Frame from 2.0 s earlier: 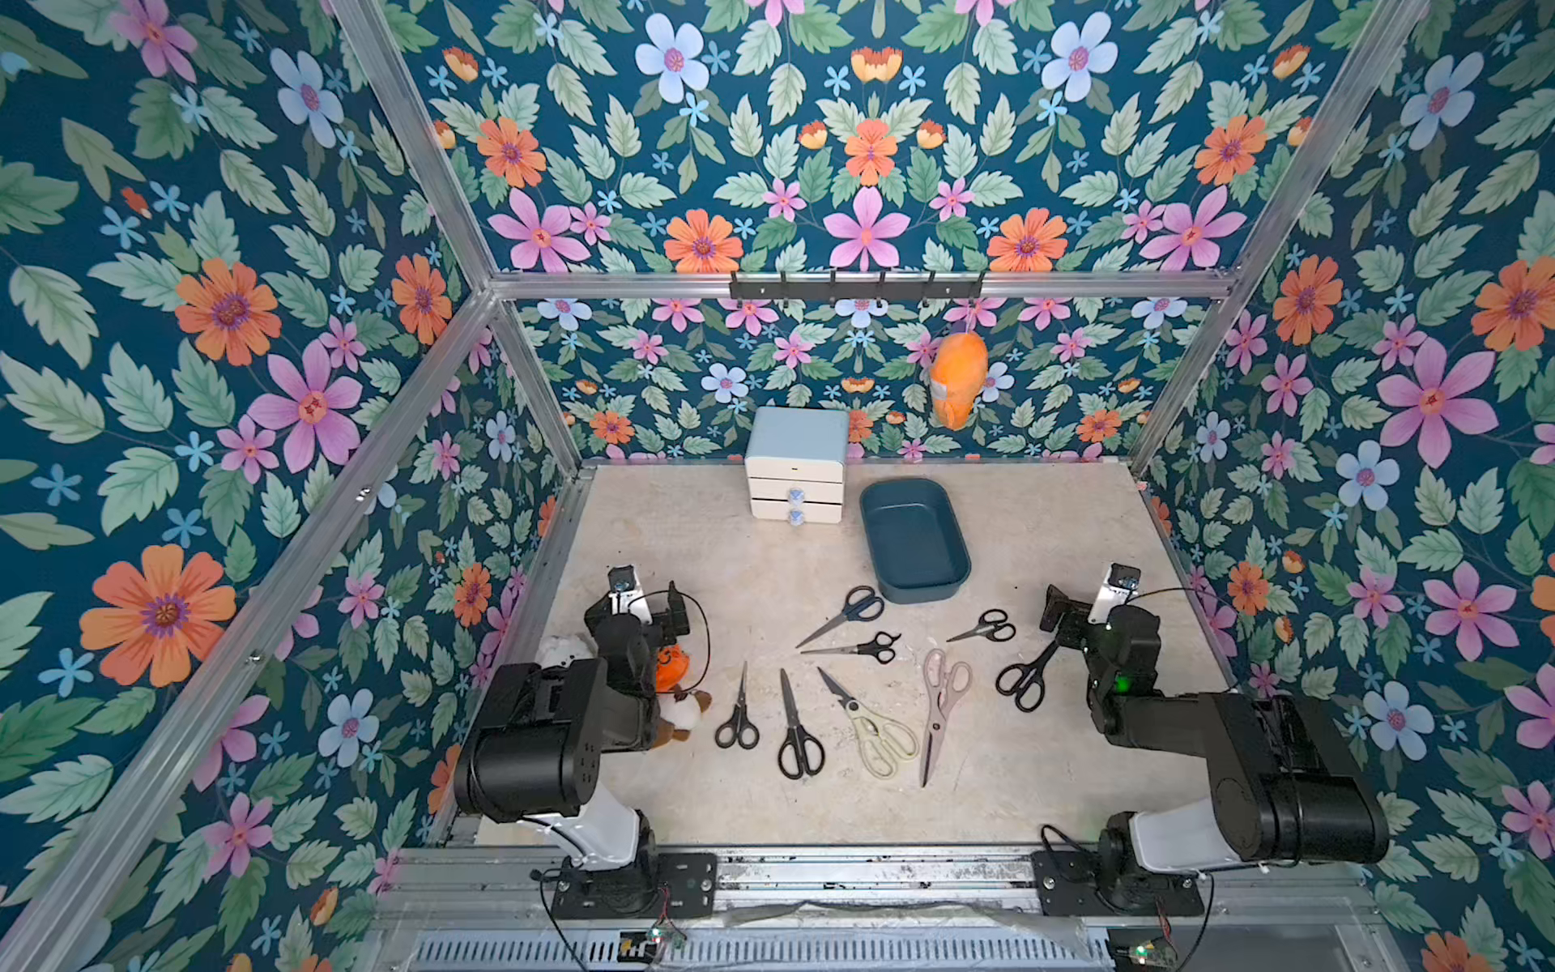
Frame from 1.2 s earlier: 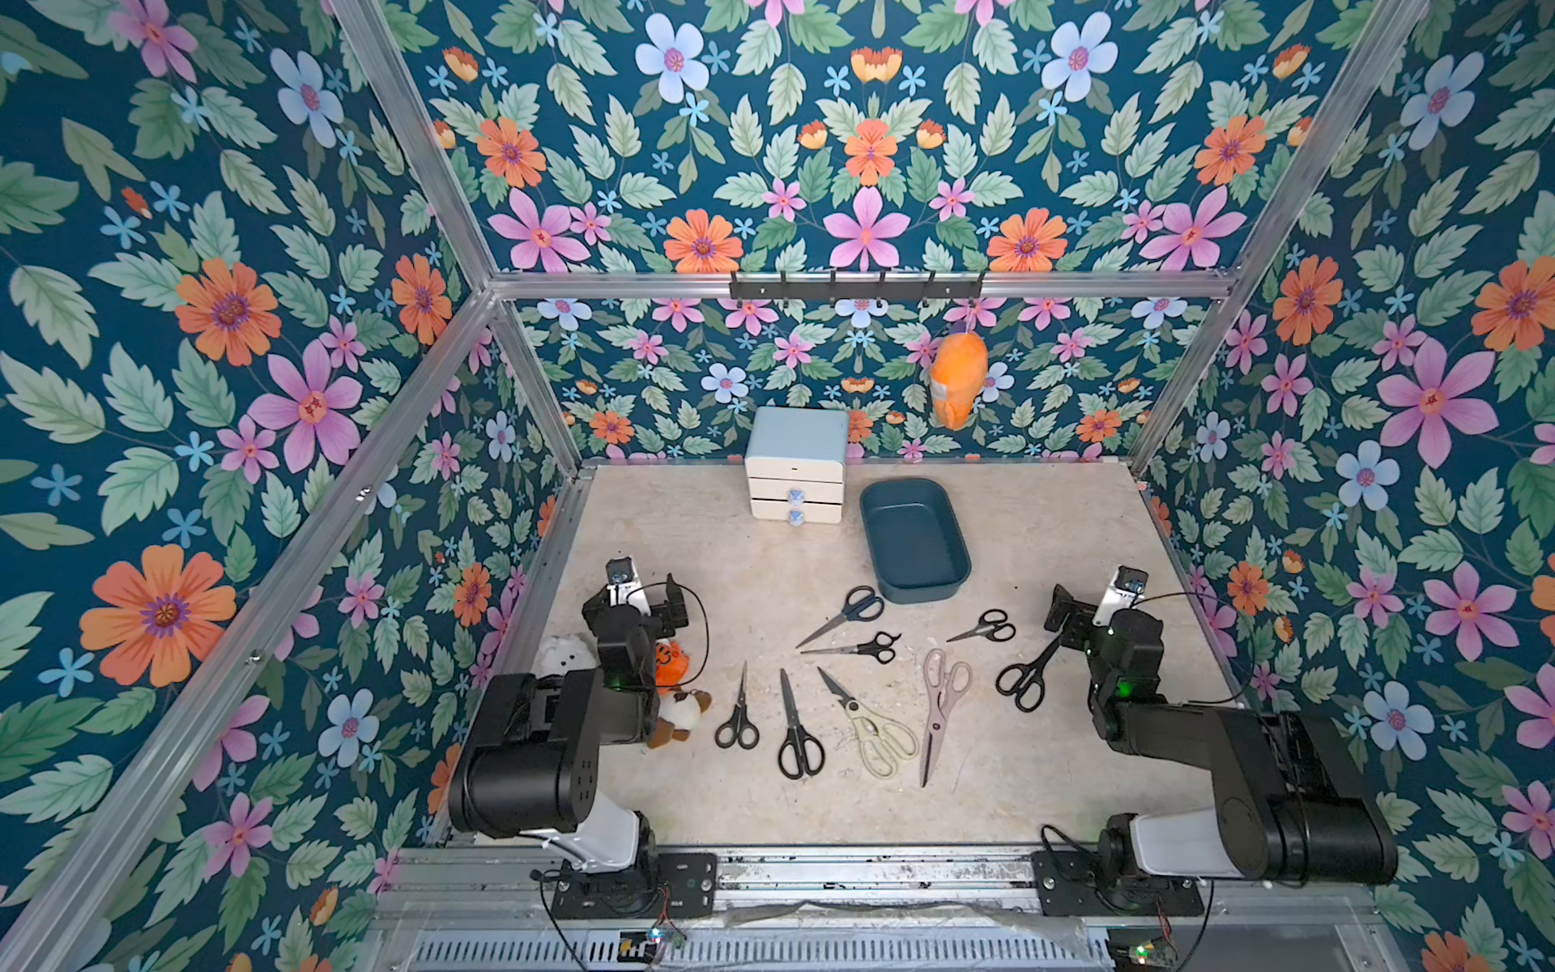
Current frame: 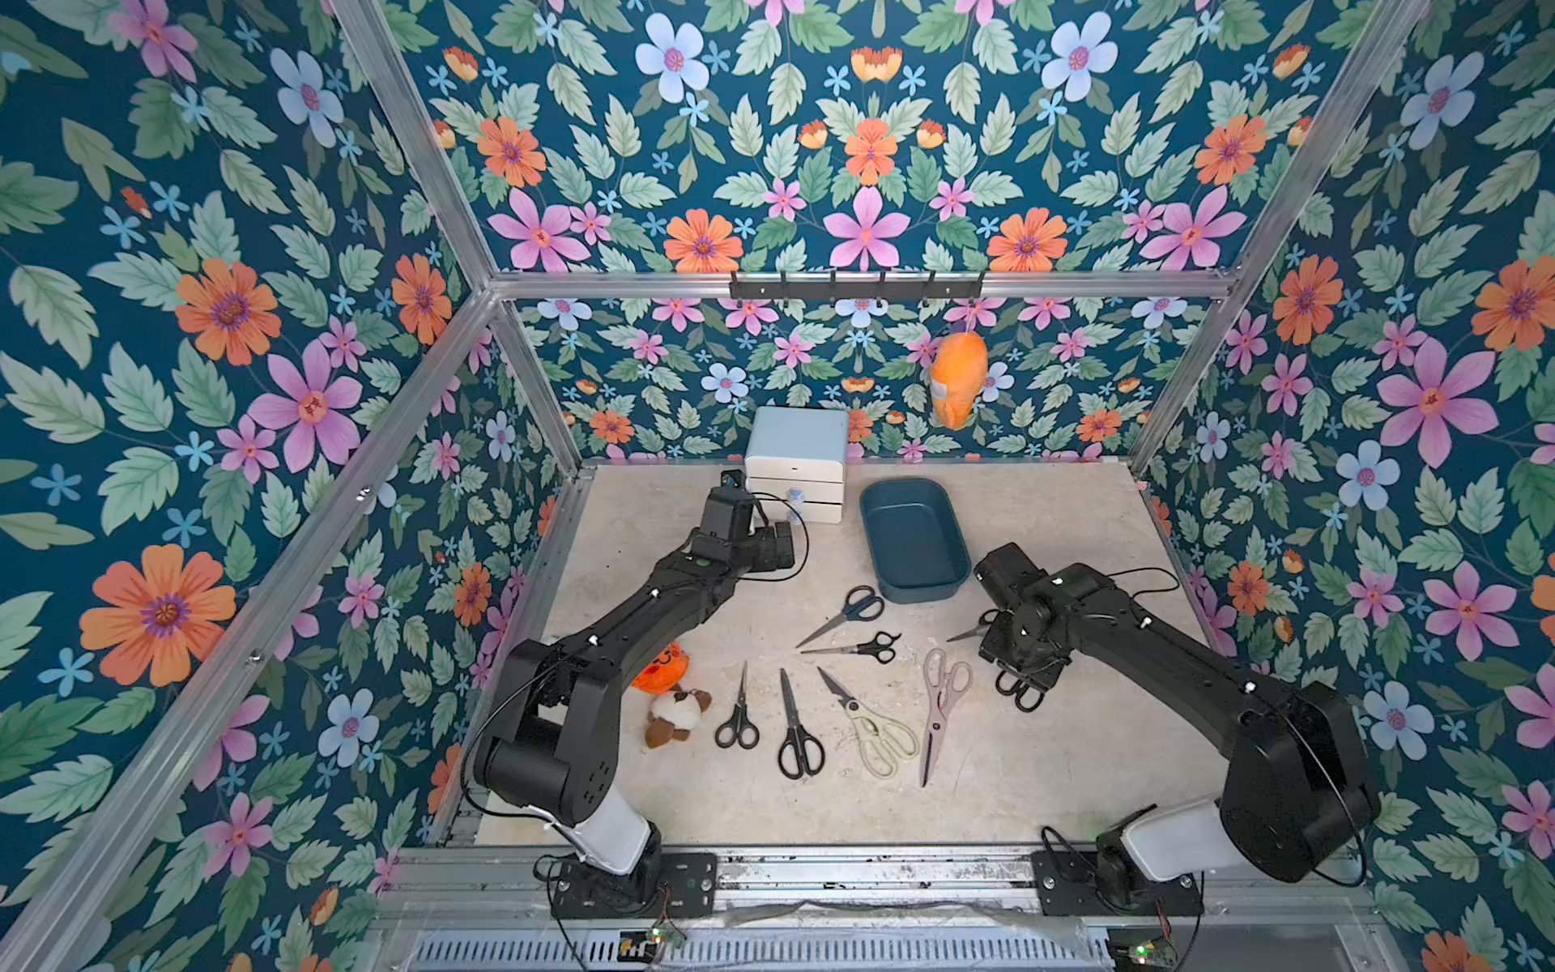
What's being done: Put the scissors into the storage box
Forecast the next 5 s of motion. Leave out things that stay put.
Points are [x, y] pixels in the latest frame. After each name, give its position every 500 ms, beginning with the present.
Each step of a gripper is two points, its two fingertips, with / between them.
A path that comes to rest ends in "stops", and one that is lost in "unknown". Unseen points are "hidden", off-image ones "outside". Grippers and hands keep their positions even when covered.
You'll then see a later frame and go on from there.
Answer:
large black scissors: [1028, 673] [1028, 673] [1028, 673] [1027, 673] [1026, 673] [1030, 663] [980, 569] [928, 522] [921, 541] [914, 559] [915, 560]
left gripper: [746, 552]/[761, 554] [746, 569]/[761, 571] stops
right gripper: [1006, 651]/[1035, 639] [1001, 666]/[1035, 646] [1006, 678]/[1035, 659] [1010, 678]/[1031, 663] [1013, 678]/[1028, 668] [1023, 668]/[1033, 661] [976, 576]/[986, 570] [925, 532]/[935, 527] [918, 549]/[928, 544] [911, 566]/[921, 561] [911, 549]/[933, 545]

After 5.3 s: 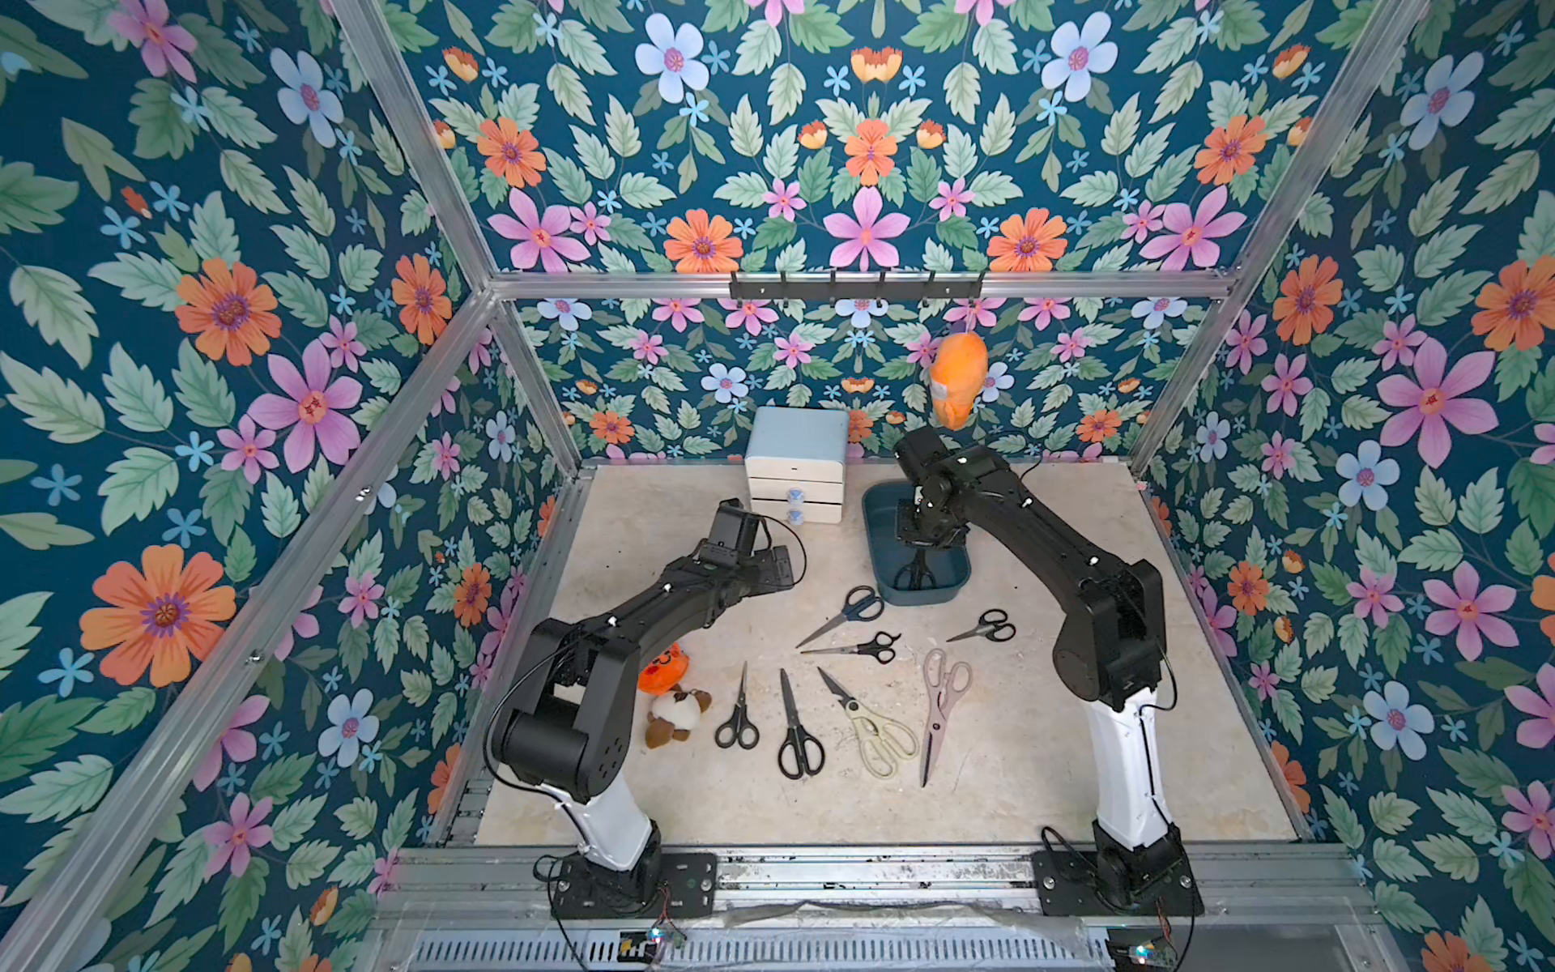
small black scissors: [984, 627] [984, 627] [984, 627] [984, 627] [984, 627] [982, 628] [979, 629] [986, 584] [937, 519] [922, 540] [914, 549]
right gripper: [911, 539]/[940, 535] [967, 579]/[994, 589] [984, 610]/[1010, 626] [989, 618]/[1011, 634] [991, 621]/[1005, 632] [991, 622]/[1001, 631] [991, 622]/[999, 629] [996, 572]/[1003, 579] [944, 507]/[951, 512] [929, 528]/[936, 532] [914, 532]/[933, 544]

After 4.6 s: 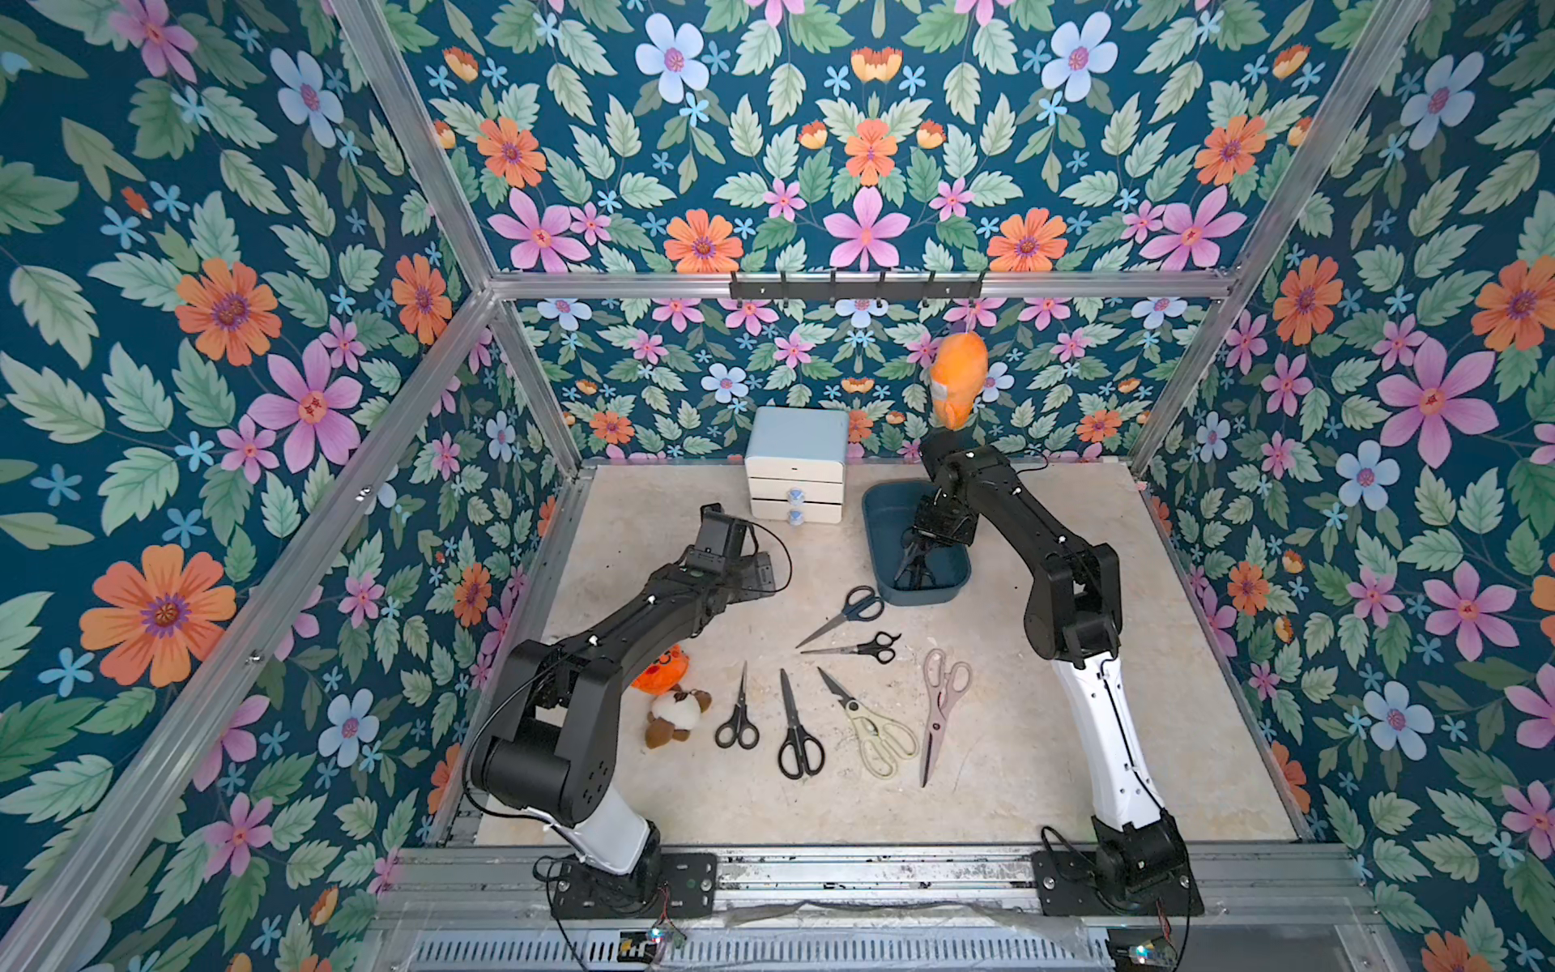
pink scissors: [940, 705] [940, 705] [940, 705] [940, 705] [940, 705] [940, 705] [940, 705] [937, 701] [936, 689] [940, 647] [930, 545]
right gripper: [926, 535]/[933, 539] [917, 528]/[937, 540] [928, 527]/[950, 539] [938, 585]/[961, 599] [949, 644]/[973, 658] [950, 664]/[974, 678] [952, 668]/[970, 680] [952, 670]/[964, 679] [954, 658]/[964, 666] [962, 613]/[969, 620] [949, 514]/[957, 521]

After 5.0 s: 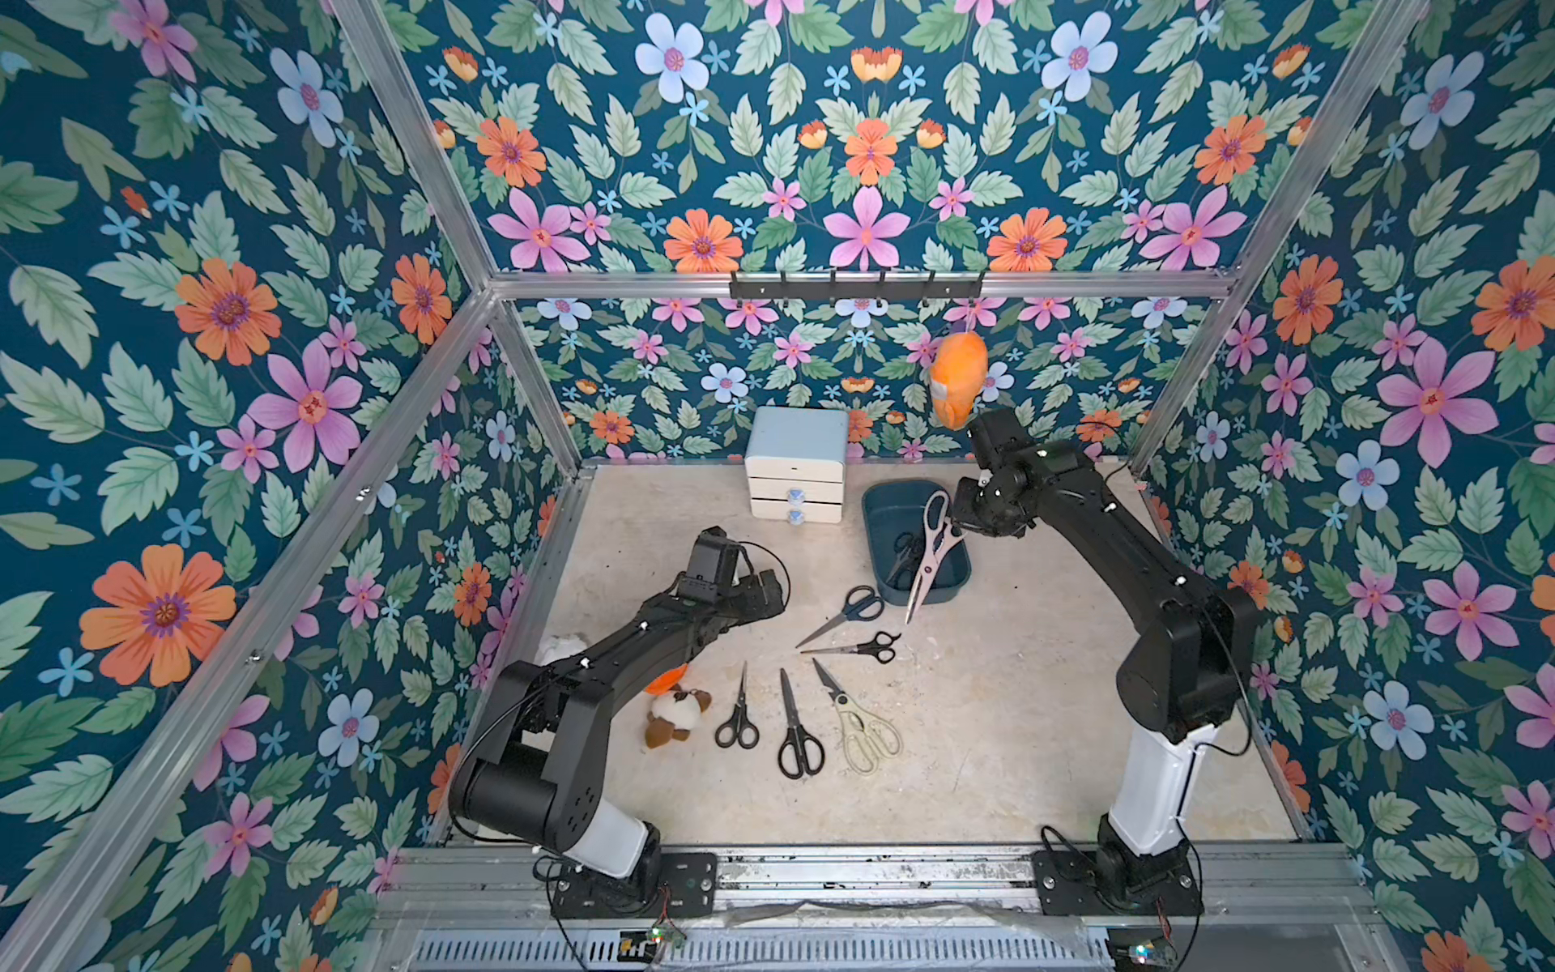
right gripper: [950, 515]/[957, 522] [940, 493]/[948, 501] [933, 501]/[940, 508] [924, 513]/[937, 522] [924, 509]/[944, 521] [918, 501]/[941, 513] [897, 549]/[921, 561] [883, 598]/[906, 610] [874, 631]/[895, 644] [872, 638]/[891, 653] [870, 644]/[887, 661]

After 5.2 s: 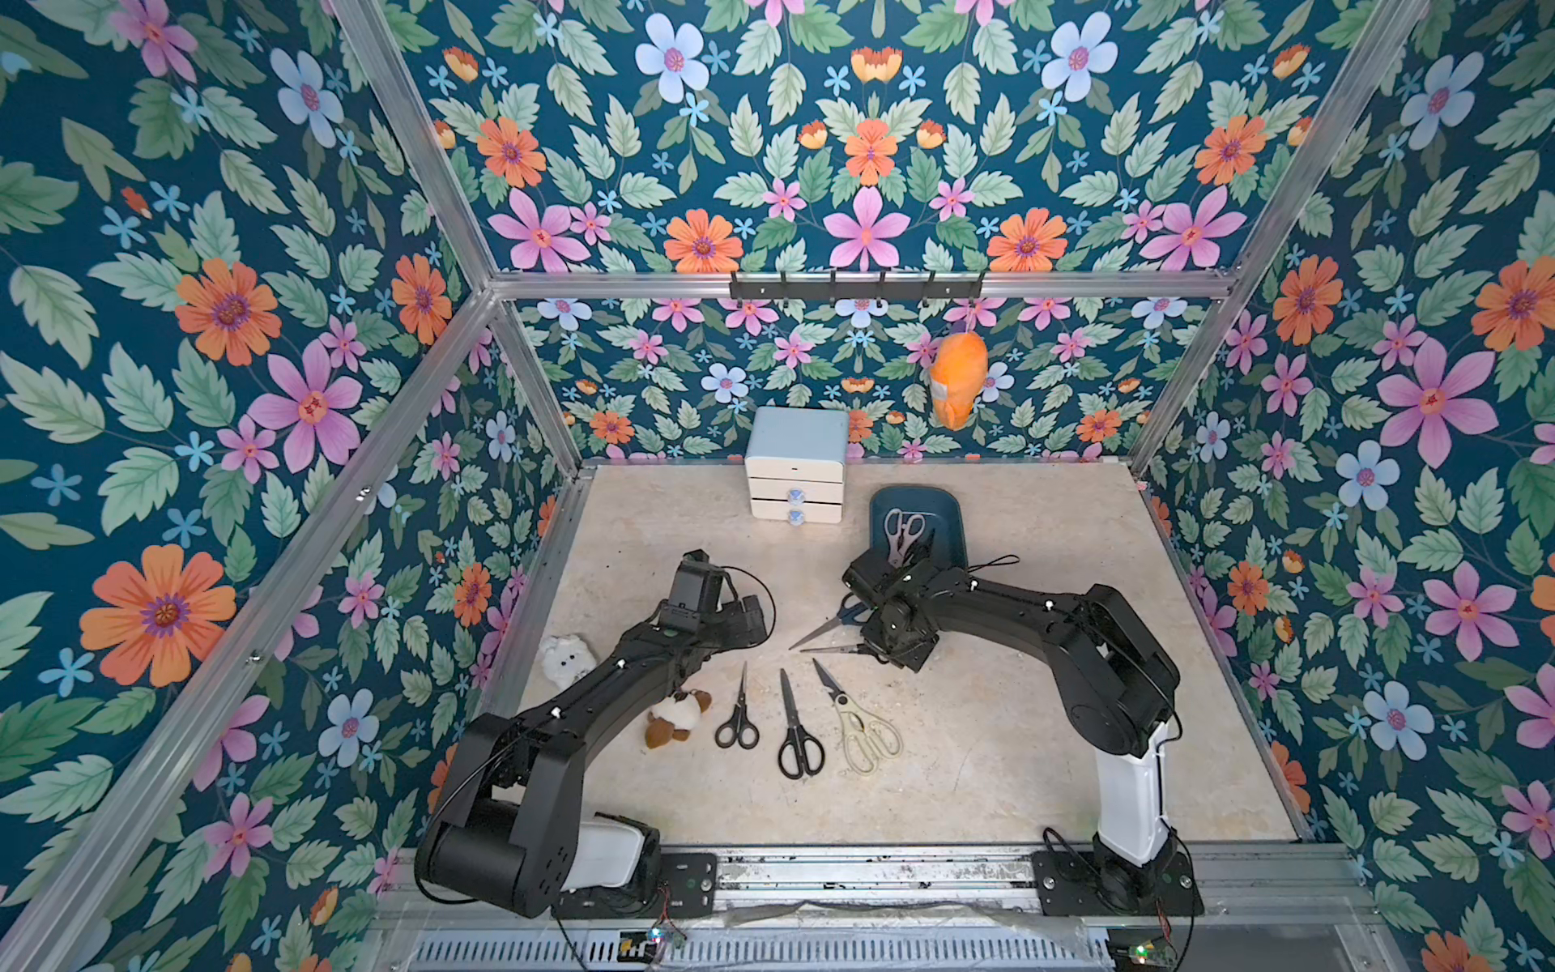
slim black barber scissors: [858, 649] [859, 650] [860, 655] [859, 659] [862, 651] [878, 612] [906, 556] [933, 547] [922, 551] stops
left gripper: [714, 627]/[729, 629] [712, 630]/[726, 633] [712, 633]/[726, 635] [712, 634]/[726, 637] [712, 633]/[726, 636] [713, 629]/[728, 631] [718, 616]/[733, 619] [723, 592]/[738, 595] [717, 594]/[732, 596] [713, 606]/[728, 608] [717, 607]/[732, 610]
right gripper: [870, 644]/[887, 661] [869, 647]/[885, 664] [871, 652]/[885, 667] [871, 655]/[881, 665] [876, 647]/[883, 655] [893, 607]/[901, 614] [922, 548]/[930, 555] [945, 535]/[952, 542] [930, 538]/[940, 546] [912, 541]/[932, 554] [887, 561]/[909, 573]

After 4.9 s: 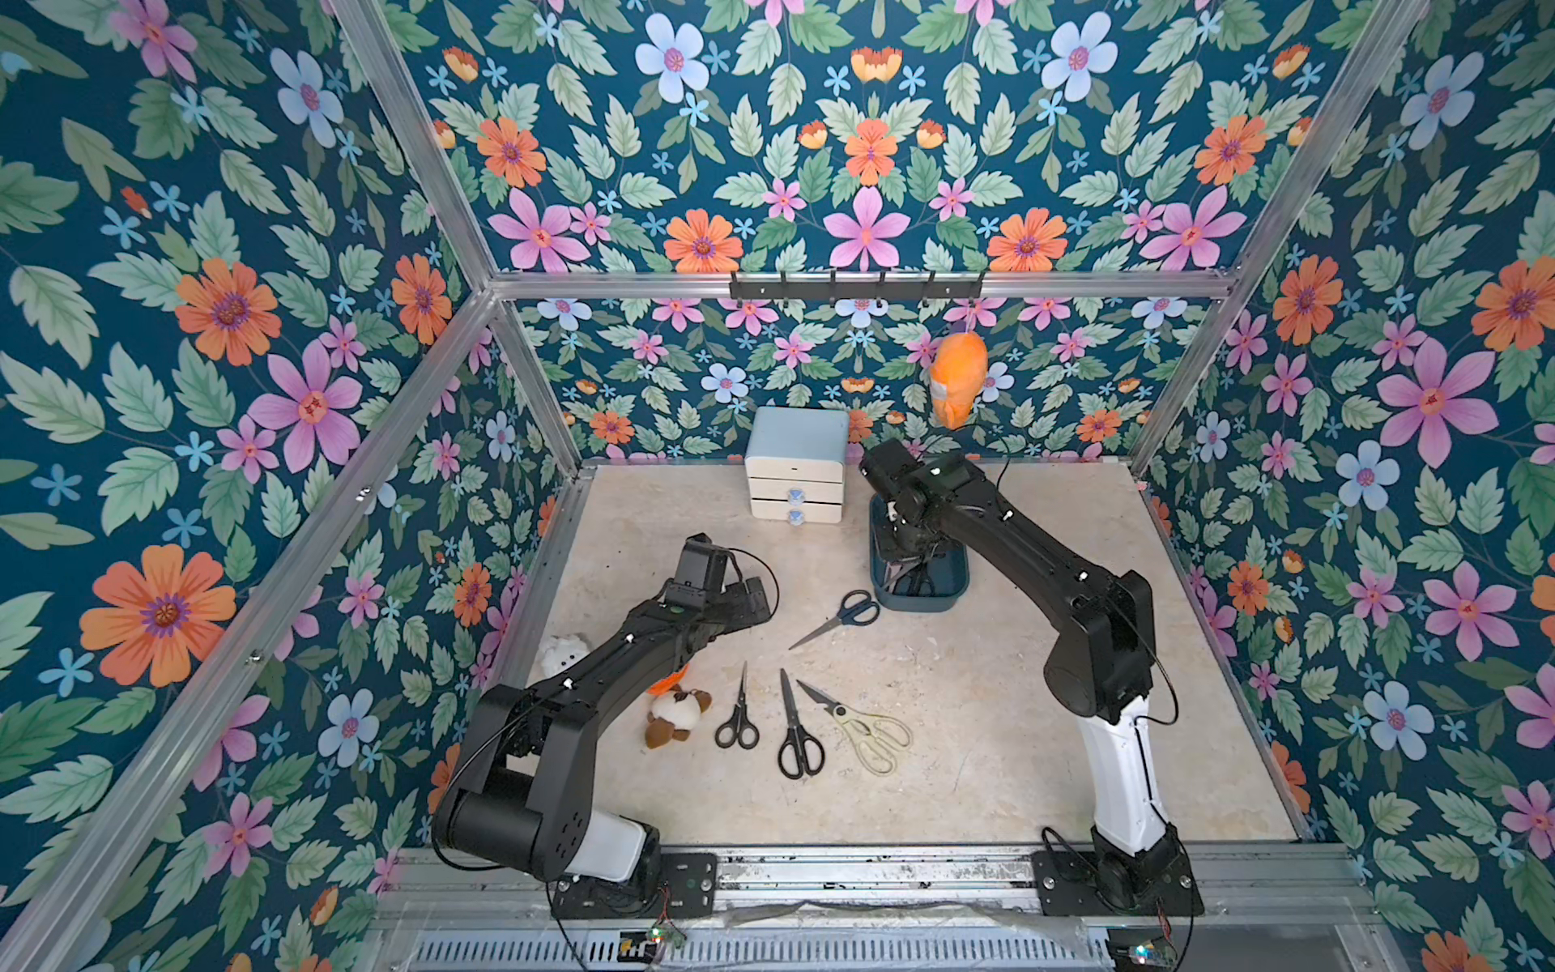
cream kitchen scissors: [860, 727] [860, 727] [860, 727] [860, 727] [855, 720] [853, 715] [843, 651] [867, 578] [904, 554] stops
right gripper: [889, 547]/[911, 559] [870, 653]/[892, 667] [869, 707]/[891, 724] [874, 719]/[894, 736] [875, 723]/[886, 734] [875, 723]/[882, 730] [863, 666]/[870, 673] [877, 590]/[884, 598] [916, 566]/[923, 571] stops

